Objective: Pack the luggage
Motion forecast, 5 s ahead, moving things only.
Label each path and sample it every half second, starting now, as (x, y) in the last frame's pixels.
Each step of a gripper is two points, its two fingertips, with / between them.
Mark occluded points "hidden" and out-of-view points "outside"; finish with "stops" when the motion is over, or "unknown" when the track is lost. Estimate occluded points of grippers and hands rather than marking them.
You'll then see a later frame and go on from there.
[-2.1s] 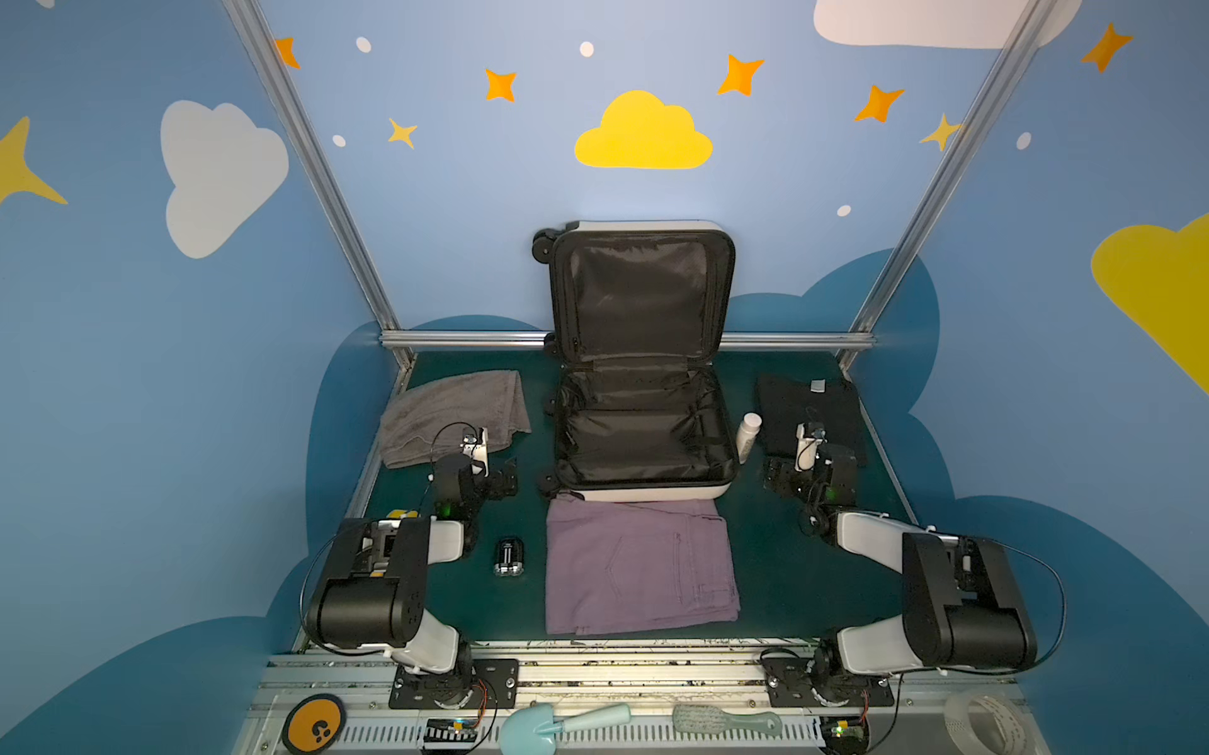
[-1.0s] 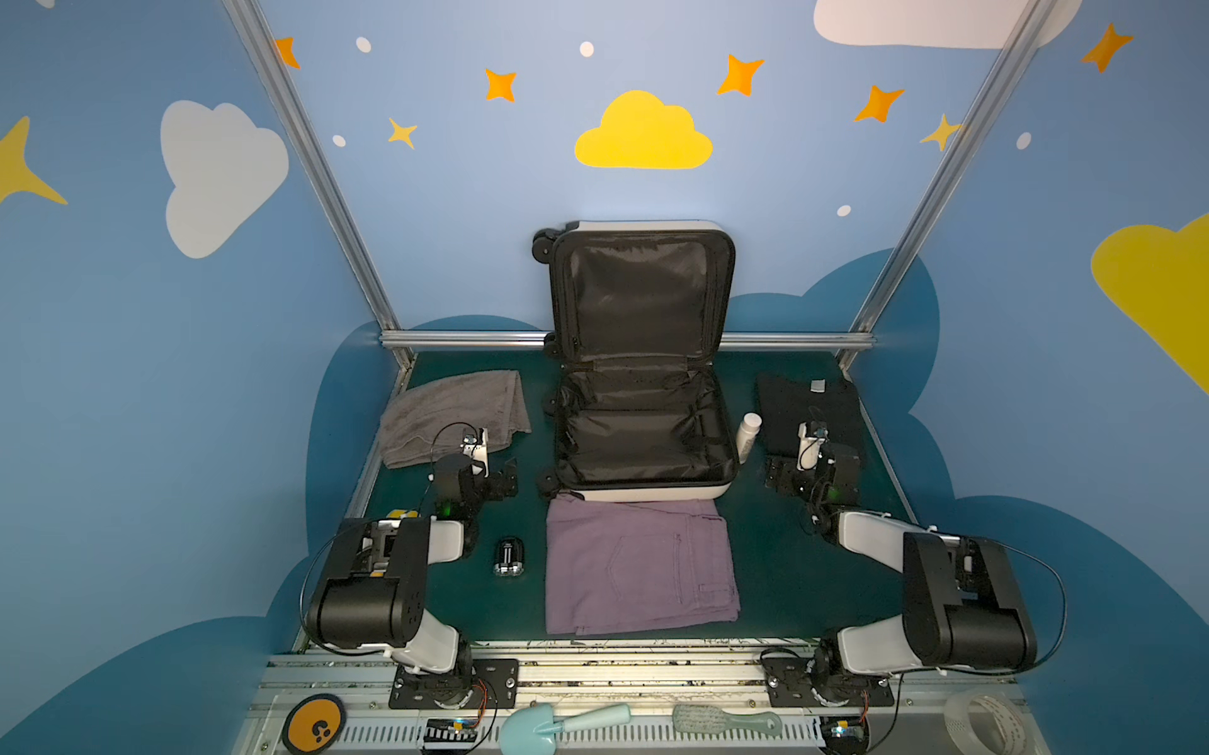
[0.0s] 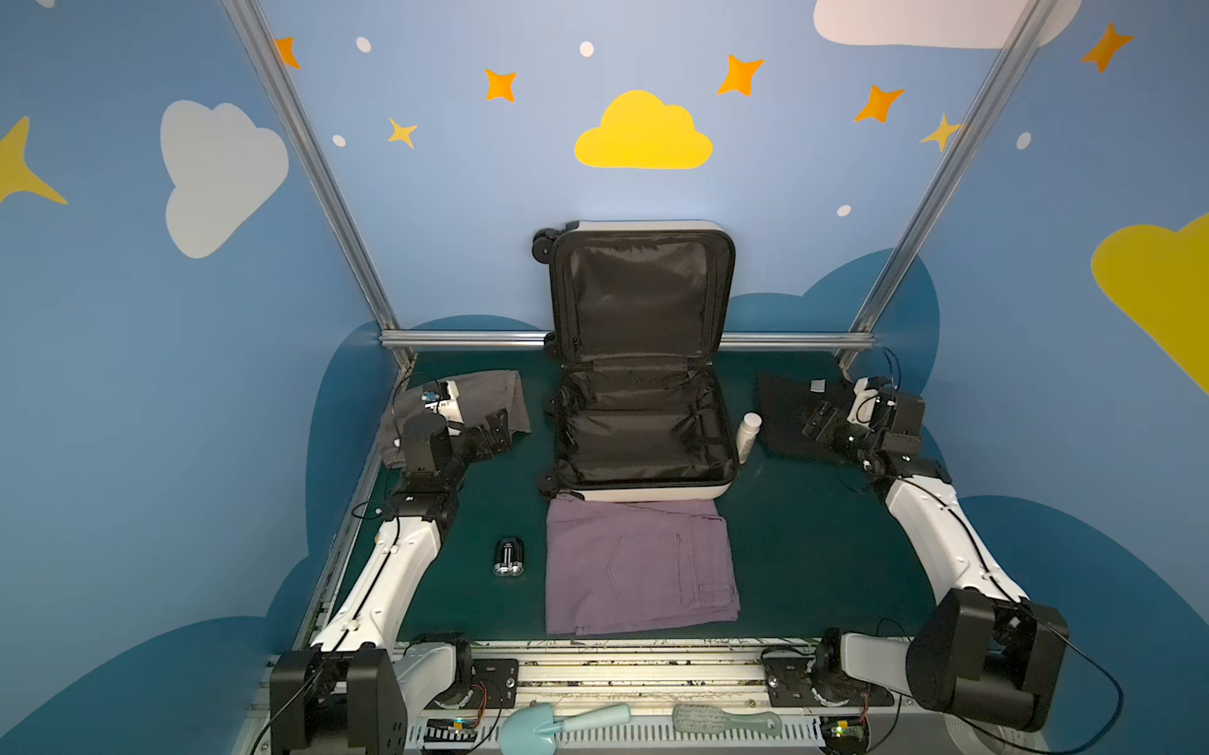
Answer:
white bottle: (746, 438) (746, 438) (746, 438) (747, 438) (754, 431) (759, 388) (704, 366) (644, 361) (636, 366) (634, 373) (633, 380)
left gripper: (508, 413)/(512, 440) (549, 405)/(554, 431) (586, 394)/(593, 419) (594, 390)/(600, 417) (600, 386)/(606, 413) (611, 372)/(620, 399) (620, 363)/(621, 395) (629, 359)/(618, 398) (622, 364)/(610, 398) (620, 370)/(609, 401) (618, 376)/(608, 403)
right gripper: (812, 410)/(805, 436) (769, 393)/(769, 419) (744, 400)/(759, 425) (742, 417)/(762, 433) (750, 416)/(768, 430) (760, 376)/(771, 393) (711, 359)/(720, 376) (654, 353)/(663, 370) (644, 359)/(655, 376) (642, 366)/(652, 383) (639, 372)/(649, 389)

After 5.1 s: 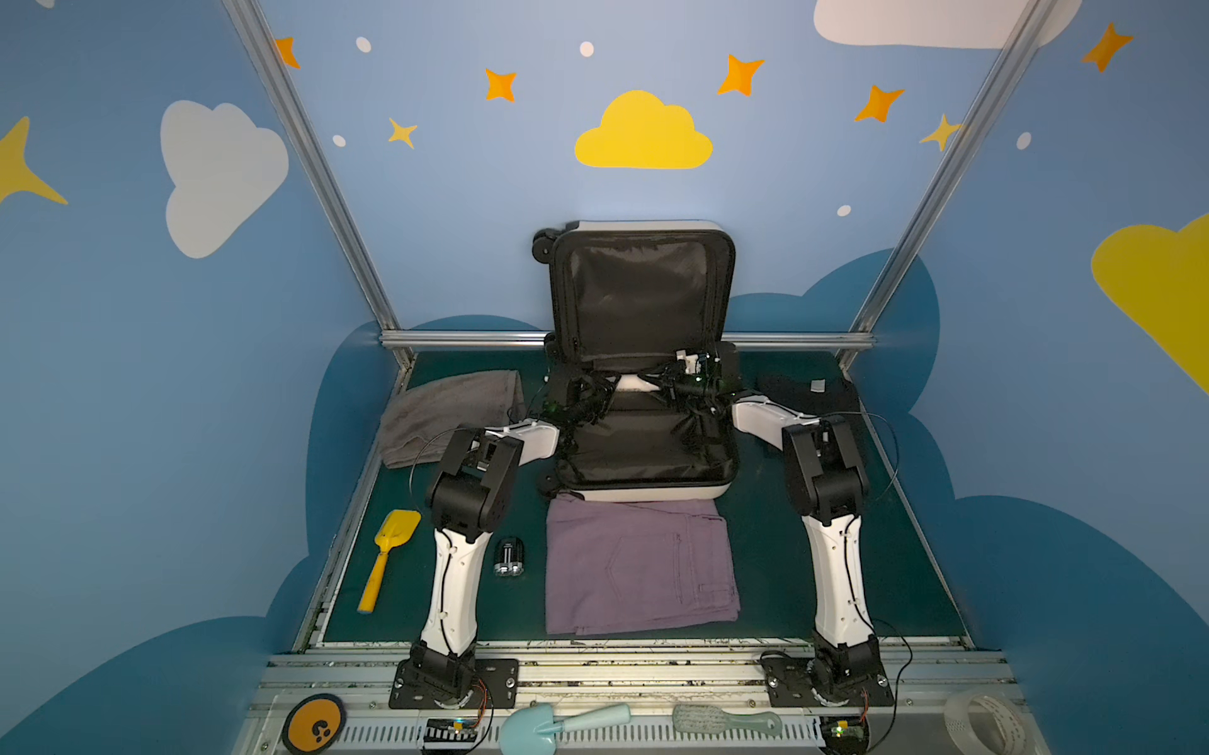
left gripper: (618, 377)/(608, 404) (620, 382)/(608, 408) (620, 380)/(609, 406) (611, 376)/(602, 405) (558, 413)/(562, 437) (543, 458)/(549, 484) (536, 504)/(543, 534) (535, 521)/(539, 549) (536, 530)/(535, 557) stops
right gripper: (638, 374)/(648, 391) (641, 377)/(652, 395) (647, 374)/(664, 401) (664, 368)/(673, 394) (651, 403)/(654, 431) (654, 419)/(656, 447) (662, 430)/(663, 458) stops

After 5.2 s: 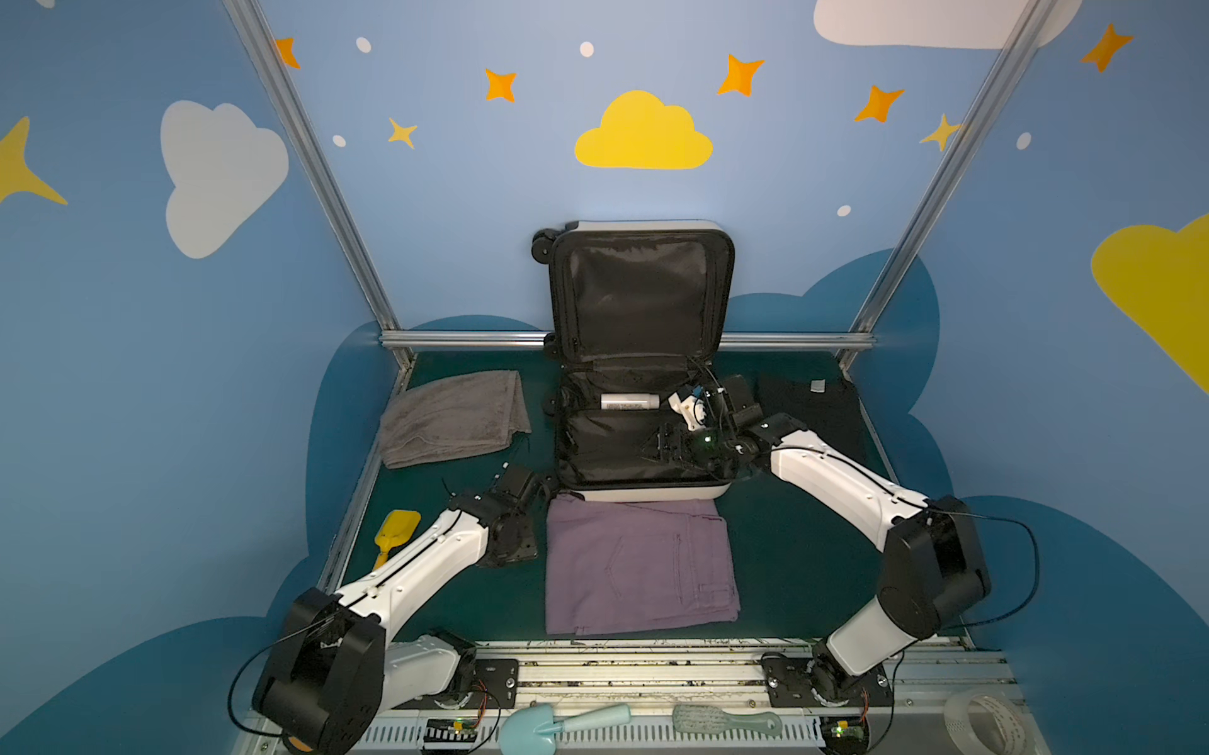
small black and silver shaver: (510, 549) (552, 506) (594, 464) (623, 437) (631, 433) (631, 430) (631, 427) (632, 427) (631, 427) (631, 431) (632, 437)
left gripper: (531, 538)/(531, 557) (571, 497)/(569, 517) (611, 455)/(606, 477) (639, 428)/(633, 451) (646, 424)/(640, 447) stops
right gripper: (659, 432)/(661, 459) (652, 422)/(658, 446) (645, 412)/(654, 433) (639, 404)/(650, 422) (637, 400)/(648, 417) (640, 398)/(650, 415) (642, 397)/(652, 413) (644, 401)/(653, 416) (646, 404)/(654, 419) (648, 411)/(655, 427) (652, 415)/(660, 430)

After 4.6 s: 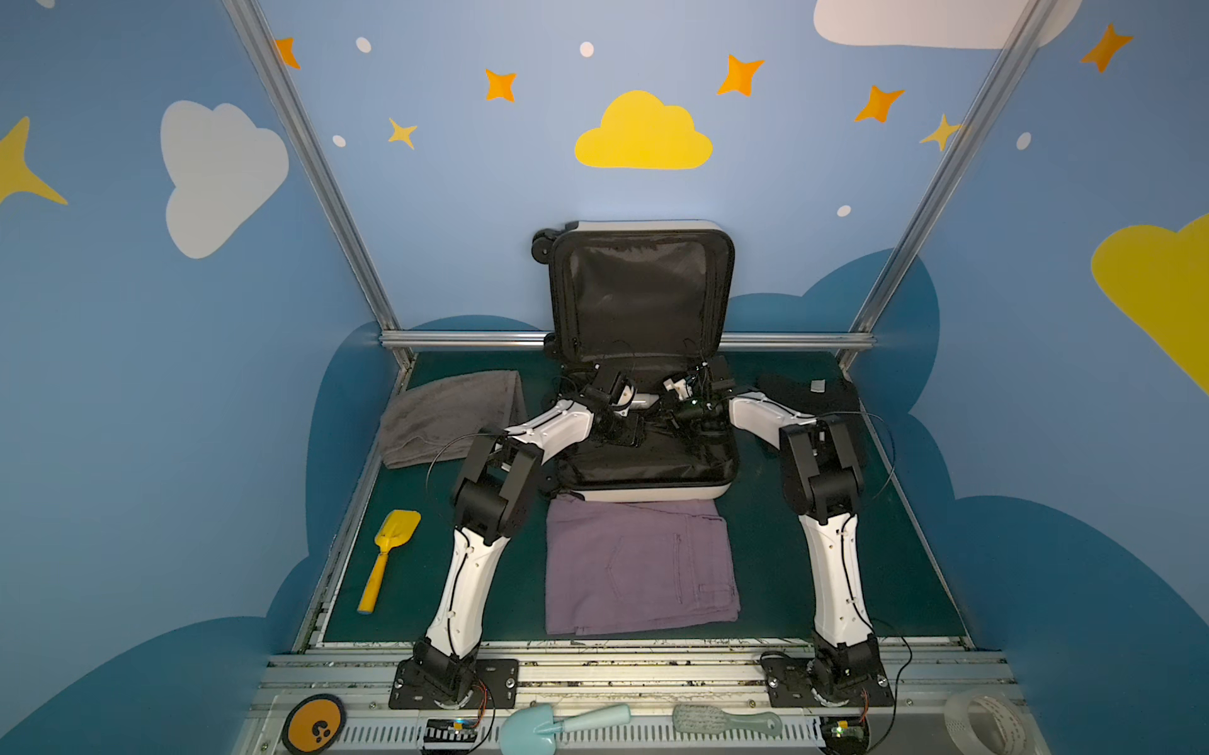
folded purple trousers: (640, 564) (640, 564) (640, 564) (640, 564) (640, 564) (640, 564) (640, 564) (640, 565) (637, 556) (640, 504) (644, 452)
left gripper: (646, 421)/(638, 444) (652, 419)/(642, 444) (625, 379)/(623, 406) (580, 470)/(582, 498) (572, 516)/(571, 541) (573, 534)/(569, 558) (578, 532)/(572, 552) (573, 540)/(571, 547) (566, 528)/(564, 535) (574, 478)/(572, 485) (582, 427)/(580, 435)
right gripper: (648, 413)/(656, 428) (654, 415)/(661, 430) (673, 381)/(680, 402) (689, 432)/(707, 457) (706, 497)/(727, 520) (711, 534)/(736, 555) (705, 537)/(727, 553) (708, 541)/(714, 549) (706, 529)/(712, 537) (705, 477)/(710, 484) (703, 424)/(709, 431)

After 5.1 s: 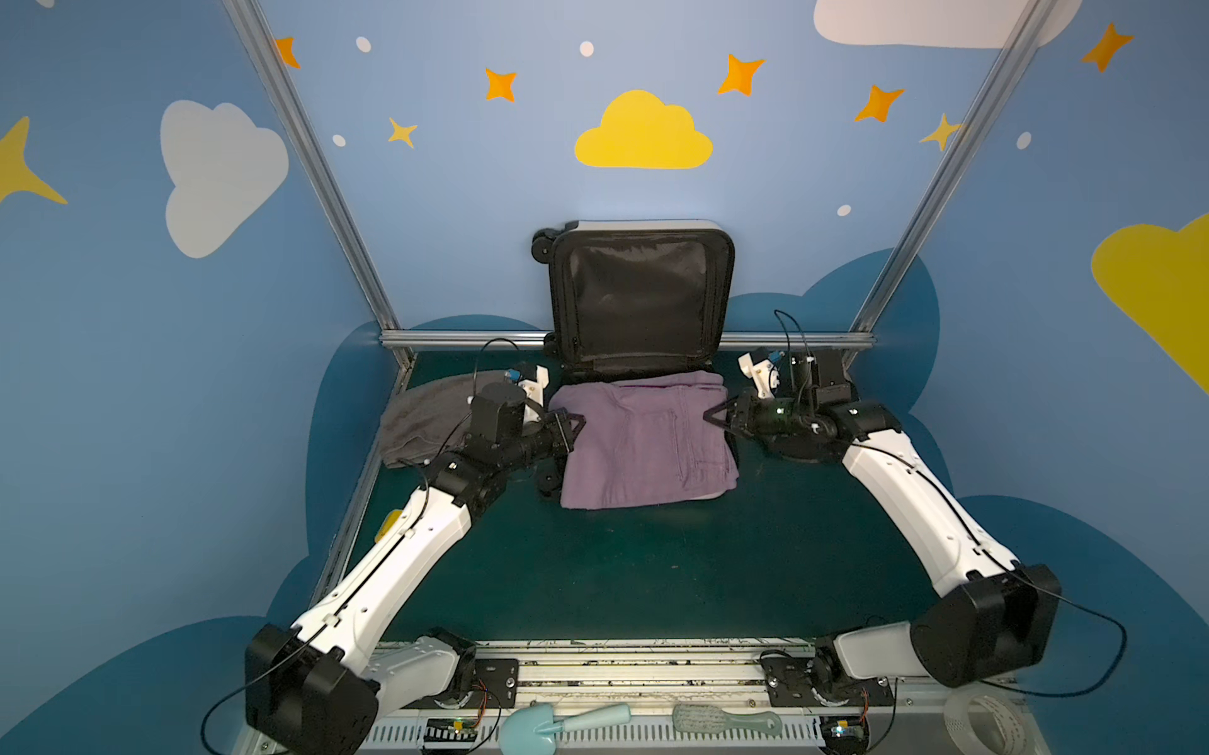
folded purple trousers: (644, 442) (648, 414) (643, 428) stops
left gripper: (584, 417)/(582, 425) (595, 385)/(593, 393) (589, 396)/(587, 404) (595, 381)/(589, 404) (630, 367)/(627, 390) (629, 387)/(625, 404) (627, 381)/(623, 398) (646, 387)/(642, 411) (632, 437)/(628, 460) (636, 416)/(632, 440) (635, 391)/(629, 417)
right gripper: (703, 413)/(708, 421) (704, 388)/(708, 396) (695, 403)/(700, 410) (689, 398)/(710, 413) (693, 390)/(713, 407) (680, 406)/(701, 419) (684, 406)/(703, 419) (691, 410)/(714, 423) (686, 431)/(711, 444) (695, 420)/(720, 434) (748, 396)/(769, 415)

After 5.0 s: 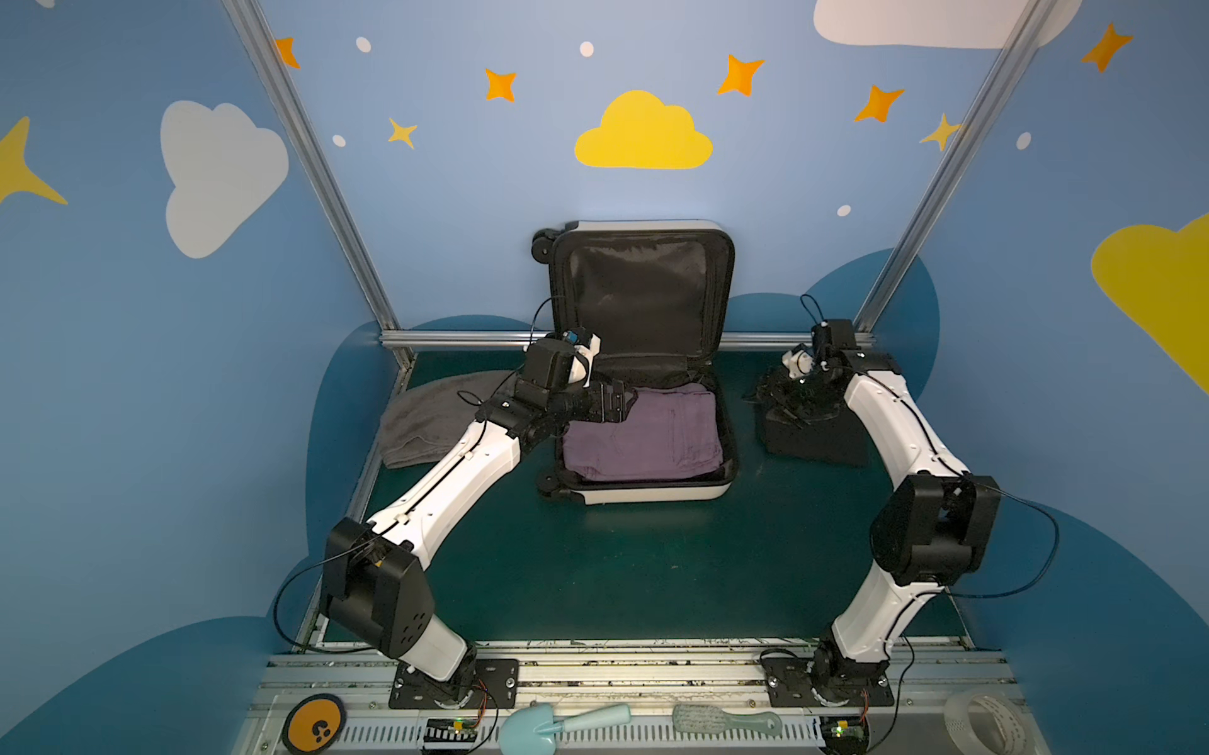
folded black T-shirt: (810, 419) (810, 419) (810, 419) (809, 420) (805, 422) (802, 445) (800, 472) (797, 495) (797, 495) (798, 501) (801, 521)
left gripper: (635, 391)/(629, 417) (646, 392)/(640, 419) (652, 395)/(645, 421) (652, 393)/(646, 417) (652, 393)/(646, 417) (670, 420)/(663, 446) (692, 455)/(684, 482) (710, 483)/(700, 511) (708, 481)/(699, 509) (709, 484)/(699, 511) (720, 496)/(708, 525)
right gripper: (748, 396)/(769, 415) (812, 433)/(826, 467) (808, 435)/(823, 469) (802, 434)/(817, 466) (806, 444)/(819, 469) (813, 455)/(827, 482) (821, 466)/(837, 496) (821, 473)/(838, 505) (791, 470)/(809, 495) (781, 496)/(794, 512) (784, 517)/(797, 534)

